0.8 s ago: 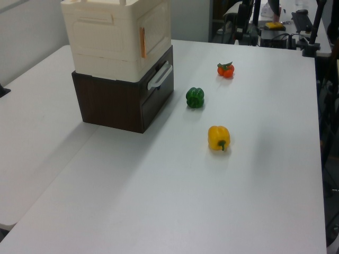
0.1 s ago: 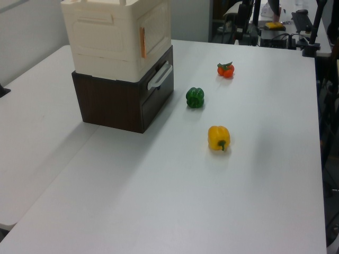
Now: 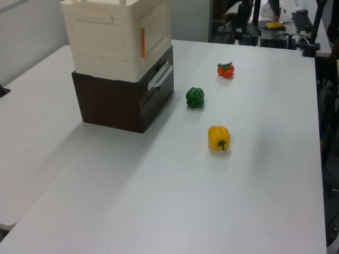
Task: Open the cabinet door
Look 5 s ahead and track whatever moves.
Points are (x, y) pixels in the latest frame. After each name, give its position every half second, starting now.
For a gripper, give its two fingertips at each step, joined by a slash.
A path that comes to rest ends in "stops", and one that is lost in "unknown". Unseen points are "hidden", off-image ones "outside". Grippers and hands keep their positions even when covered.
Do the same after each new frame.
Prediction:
cream cabinet door with orange handle: (154, 31) (154, 31) (154, 31) (154, 31) (154, 31) (154, 31) (154, 31) (154, 31) (159, 31) (169, 30) (184, 27)
black robot gripper: (236, 38)/(238, 36) (202, 40)/(204, 37) (172, 42)/(174, 39) (154, 43)/(157, 40) (146, 41)/(148, 38) (142, 42)/(145, 39) (142, 43)/(145, 40) (143, 42)/(144, 41) (154, 43)/(156, 41) (174, 42)/(175, 40) (202, 39)/(203, 37)

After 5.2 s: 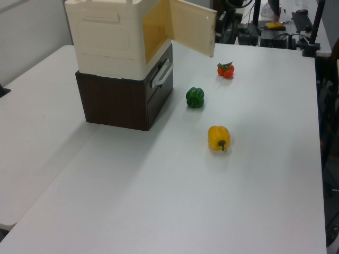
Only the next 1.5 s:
cream cabinet door with orange handle: (192, 25) (198, 21) (201, 19) (202, 17)
black robot gripper: (217, 37)/(218, 35) (248, 30)/(250, 28) (250, 28)/(251, 26) (236, 36)/(238, 34)

